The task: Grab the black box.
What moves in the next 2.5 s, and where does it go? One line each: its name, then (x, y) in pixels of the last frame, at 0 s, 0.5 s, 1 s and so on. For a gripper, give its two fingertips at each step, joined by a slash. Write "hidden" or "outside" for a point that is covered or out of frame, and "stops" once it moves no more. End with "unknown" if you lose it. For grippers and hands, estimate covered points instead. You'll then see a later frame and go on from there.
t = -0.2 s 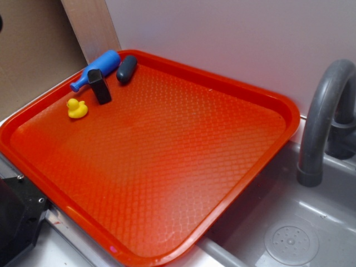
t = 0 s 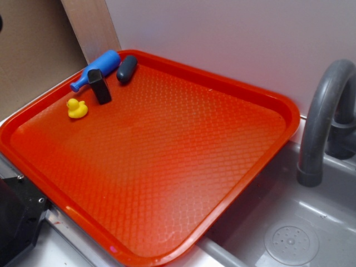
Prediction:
black box: (100, 87) (100, 87) (100, 87) (100, 86) (100, 81) (98, 72)
robot's right gripper: outside (13, 35)/(41, 43) (52, 45)/(90, 39) (89, 81)/(123, 71) (98, 92)/(129, 93) (96, 66)/(124, 67)

